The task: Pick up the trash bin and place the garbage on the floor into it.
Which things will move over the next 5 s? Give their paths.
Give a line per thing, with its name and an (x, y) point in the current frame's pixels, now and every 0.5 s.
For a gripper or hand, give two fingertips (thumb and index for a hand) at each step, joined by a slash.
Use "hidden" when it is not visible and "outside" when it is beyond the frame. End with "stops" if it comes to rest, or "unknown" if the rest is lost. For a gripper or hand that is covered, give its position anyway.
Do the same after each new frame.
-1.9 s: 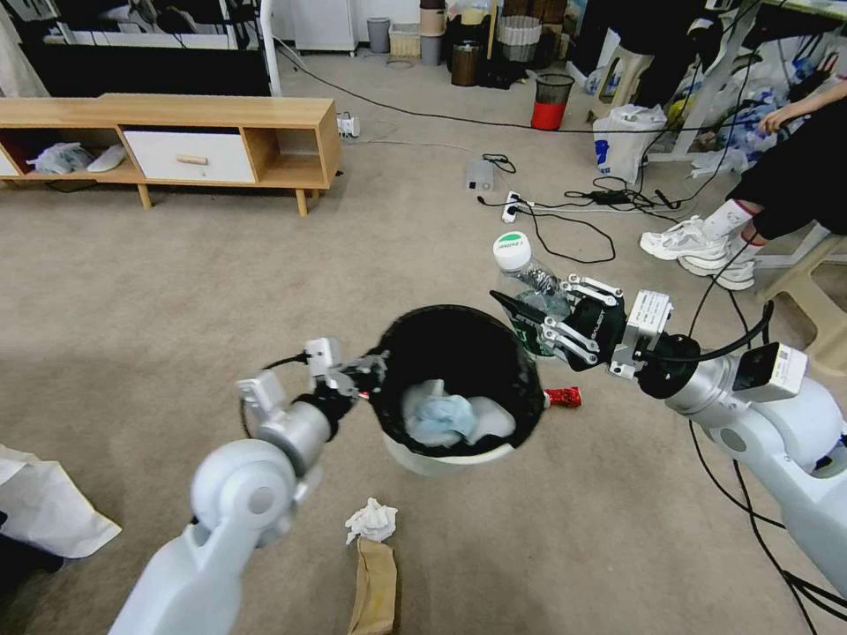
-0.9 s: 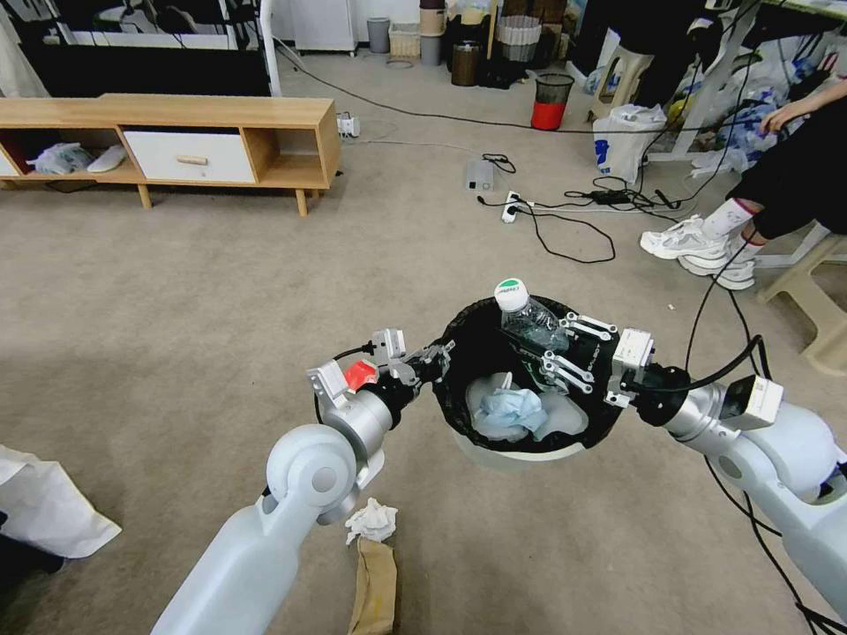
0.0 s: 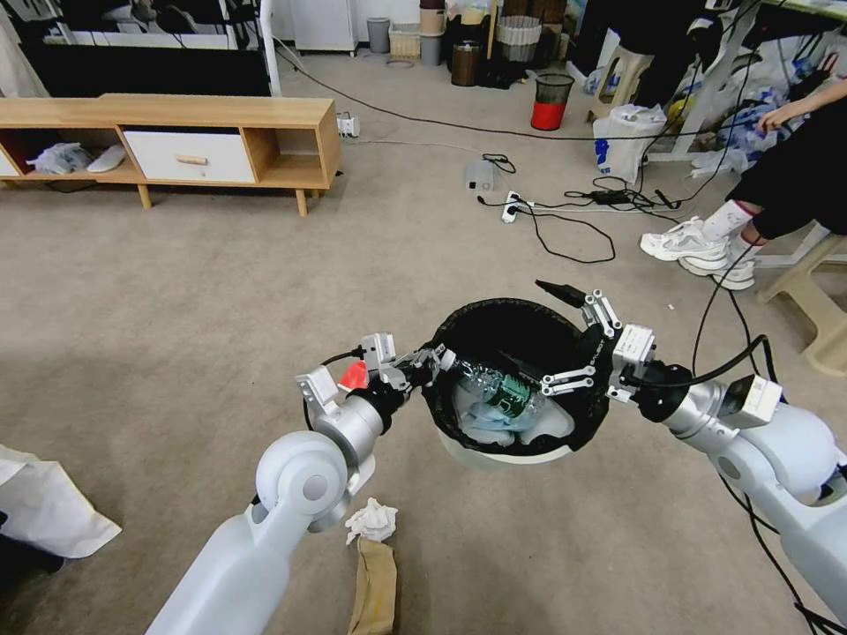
white trash bin with black liner: (517, 384) (458, 357) (417, 340) (407, 339) stops
clear water bottle with green label: (495, 388) (442, 363) (405, 347) (393, 347) stops
brown paper bag: (375, 591) (375, 591) (375, 591) (375, 591) (377, 591) (381, 590) (383, 590) (388, 589) (394, 587) (397, 586) (402, 585)
crumpled white tissue: (372, 521) (372, 521) (372, 521) (372, 521) (376, 521) (379, 520) (381, 519) (388, 518) (395, 516) (399, 516) (405, 515)
human hand: (769, 131)/(758, 128) (767, 133)/(757, 131) (766, 135)/(756, 132) (768, 135)/(757, 133) (777, 137)/(766, 134) (788, 139)/(778, 136) (795, 140)/(784, 138) (813, 145)/(803, 142) (837, 151)/(829, 147) outside outside
robot's left gripper: (445, 340)/(448, 339) (414, 328)/(417, 328) (344, 303)/(348, 302) (334, 303)/(338, 302) stops
robot's right gripper: (545, 283)/(505, 351) (556, 266)/(512, 334) (674, 184)/(599, 229) (673, 242)/(604, 272) (654, 277)/(591, 301) (645, 284)/(584, 307) (641, 285)/(580, 309) stops

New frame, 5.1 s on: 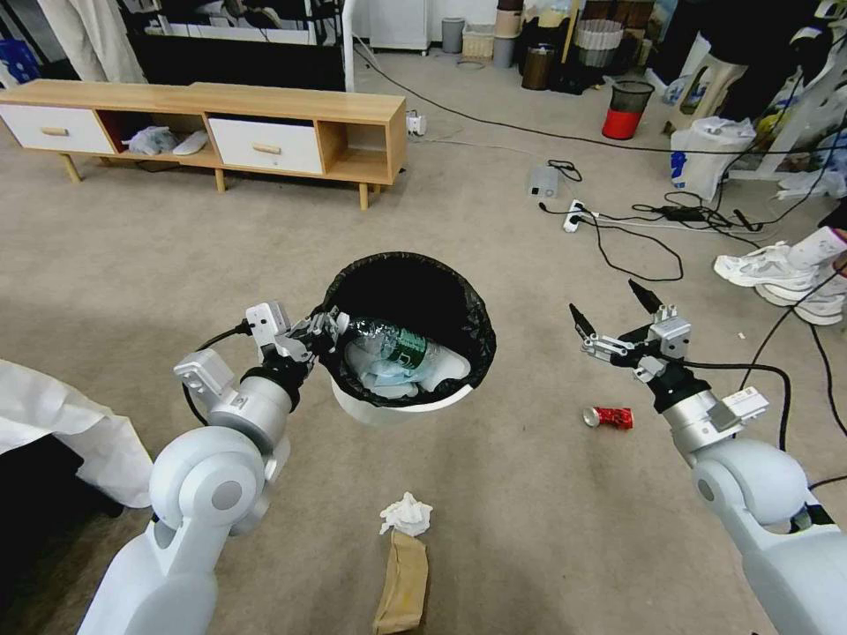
brown paper bag: (404, 585) (410, 583) (417, 582) (426, 581) (434, 581) (436, 581) (437, 581) (450, 582) (464, 583) stops
crumpled white tissue: (406, 515) (414, 515) (422, 513) (432, 513) (443, 514) (446, 515) (446, 515) (461, 517) (477, 520) stops
robot's right gripper: (636, 284)/(576, 307) (636, 285)/(577, 308) (637, 284)/(577, 307) (635, 284)/(576, 307) (635, 285)/(576, 308) (636, 286)/(576, 309) (636, 286)/(576, 309) (636, 285)/(576, 309) (634, 286)/(575, 309) (637, 306)/(577, 317) (622, 348)/(565, 341)

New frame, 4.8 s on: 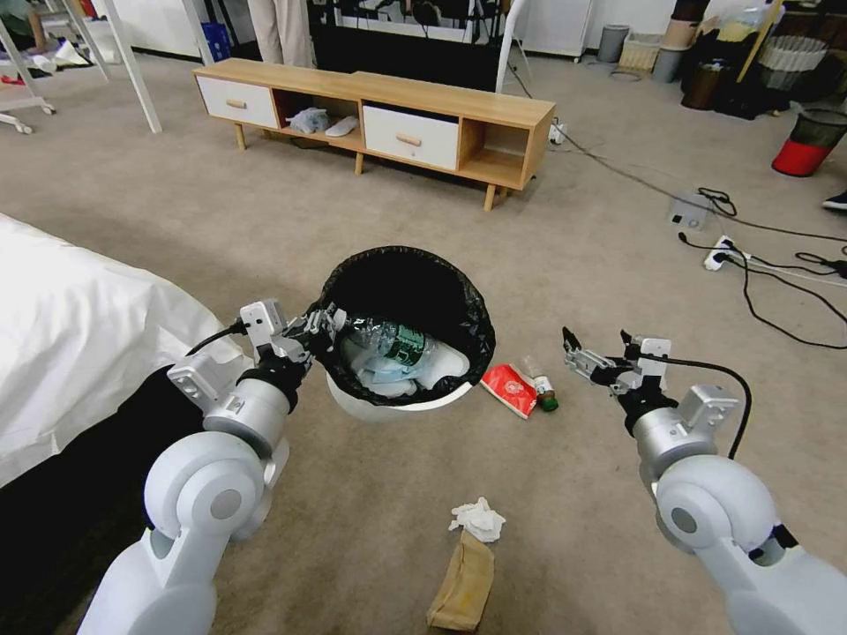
white trash bin with black liner: (405, 335) (405, 335) (403, 339) (400, 345) (401, 349) stops
clear water bottle with green label: (393, 341) (392, 341) (391, 345) (388, 352) stops
robot's left gripper: (331, 296)/(335, 295) (330, 297)/(334, 296) (328, 300)/(332, 299) (327, 308)/(331, 307) (330, 313)/(334, 312) stops
robot's right gripper: (627, 327)/(569, 325) (579, 431)/(524, 425) (552, 469)/(499, 466) (524, 499)/(474, 502) (511, 498)/(464, 503) (500, 509)/(453, 515) (515, 513)/(469, 514) (521, 508)/(477, 508) (513, 513)/(471, 520) (511, 518)/(469, 527) (505, 525)/(464, 535)

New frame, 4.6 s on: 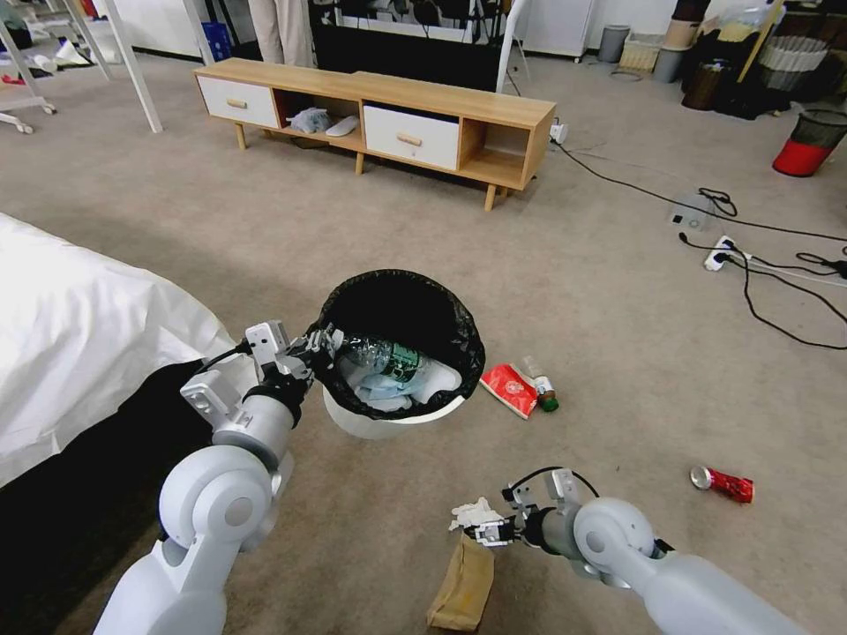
white trash bin with black liner: (398, 355) (398, 354) (397, 353) (397, 352) (395, 351) (393, 351) (391, 352) (390, 355) (397, 366) (413, 398) (432, 419)
clear water bottle with green label: (388, 359) (387, 358) (387, 358) (386, 357) (385, 356) (383, 356) (381, 356) (381, 358) (386, 366) (401, 396) (420, 411)
brown paper bag: (464, 583) (464, 577) (463, 570) (462, 564) (460, 539) (468, 509) (511, 457) (554, 394) (600, 287) (594, 233) (546, 238)
robot's left gripper: (329, 318)/(333, 317) (329, 317)/(333, 316) (328, 317)/(332, 316) (328, 317)/(331, 315) (327, 315)/(330, 314) (325, 315)/(328, 314) (324, 315)/(327, 314) (320, 317)/(323, 316) (328, 326)/(331, 325) (346, 349)/(350, 348) (368, 367)/(371, 365)
robot's right gripper: (509, 519)/(468, 528) (505, 527)/(464, 538) (500, 534)/(471, 543) (491, 529)/(484, 531) (484, 522)/(484, 522) (492, 488)/(492, 489) (532, 458)/(532, 458) (592, 370)/(592, 370) (644, 263)/(644, 263) (645, 201)/(645, 201) (585, 198)/(584, 199)

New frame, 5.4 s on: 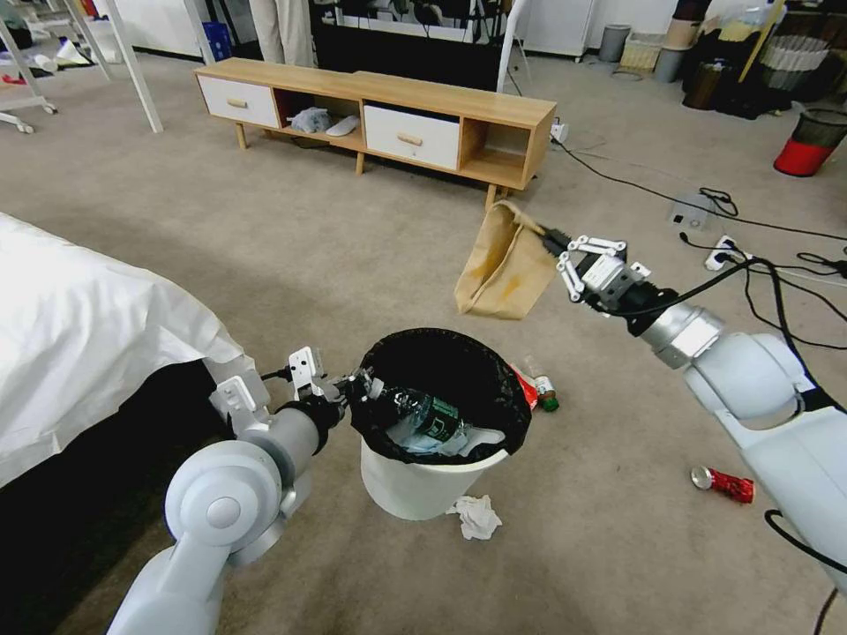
white trash bin with black liner: (439, 422) (435, 421) (439, 421) (446, 422) (443, 422) (441, 421) (425, 410) (417, 401) (403, 387) (390, 377) (382, 371)
clear water bottle with green label: (427, 414) (423, 411) (427, 411) (431, 417) (426, 421) (423, 422) (409, 413) (404, 403) (390, 391) (377, 381) (370, 375)
brown paper bag: (506, 265) (488, 325) (484, 364) (472, 368) (464, 368) (461, 369) (434, 382) (426, 372) (412, 359) (400, 348) (394, 342)
robot's left gripper: (371, 367)/(375, 365) (370, 366)/(373, 365) (374, 365)/(377, 364) (380, 367)/(383, 366) (378, 368)/(382, 366) (374, 366)/(378, 365) (360, 360)/(363, 358) (355, 357)/(358, 355) (338, 344)/(341, 341) (321, 331)/(324, 329) (310, 324)/(313, 322)
robot's right gripper: (539, 226)/(539, 227) (511, 283)/(511, 284) (502, 326)/(502, 326) (486, 327)/(486, 327) (484, 315)/(475, 333) (504, 293)/(477, 343) (519, 281)/(485, 341) (539, 280)/(504, 340) (569, 267)/(523, 321) (587, 318)/(537, 344) (540, 385)/(499, 410)

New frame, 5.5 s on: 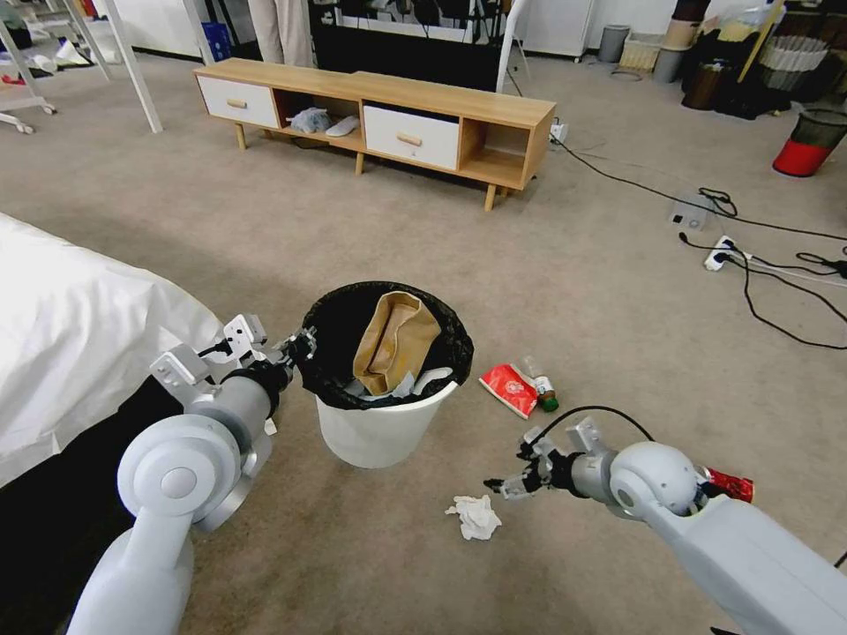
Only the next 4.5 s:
robot's right gripper: (523, 451)/(489, 477) (506, 474)/(476, 503) (499, 469)/(470, 497) (485, 470)/(458, 499) (485, 478)/(457, 507) (493, 492)/(466, 522) (486, 502)/(472, 519) (479, 509)/(477, 511) stops

